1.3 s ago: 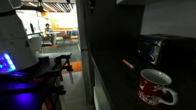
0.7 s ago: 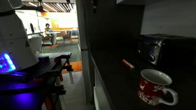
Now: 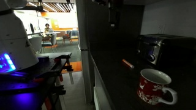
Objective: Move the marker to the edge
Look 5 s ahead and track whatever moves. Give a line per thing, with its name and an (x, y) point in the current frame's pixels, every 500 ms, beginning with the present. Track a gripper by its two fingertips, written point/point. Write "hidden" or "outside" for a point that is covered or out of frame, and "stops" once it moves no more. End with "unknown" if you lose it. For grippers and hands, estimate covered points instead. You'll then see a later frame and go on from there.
orange marker: (128, 64) (128, 64) (128, 64) (128, 64) (128, 64) (128, 64) (128, 64) (129, 63) (120, 58) (109, 57) (103, 60)
black robot gripper: (112, 28)/(117, 26) (116, 42)/(125, 41) (119, 51)/(130, 50) (121, 58)/(133, 56) (123, 61)/(133, 60) (124, 63)/(131, 61) (126, 64)/(130, 63) (127, 63)/(130, 62) (118, 59)/(121, 57) (108, 57)/(111, 56) (102, 61)/(105, 60)

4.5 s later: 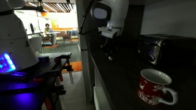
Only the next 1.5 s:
orange marker: (109, 57) (103, 61) (103, 62) (103, 63)
black robot gripper: (107, 57)/(111, 56) (101, 61)/(105, 60) (99, 61)/(107, 60) (98, 61)/(109, 60)

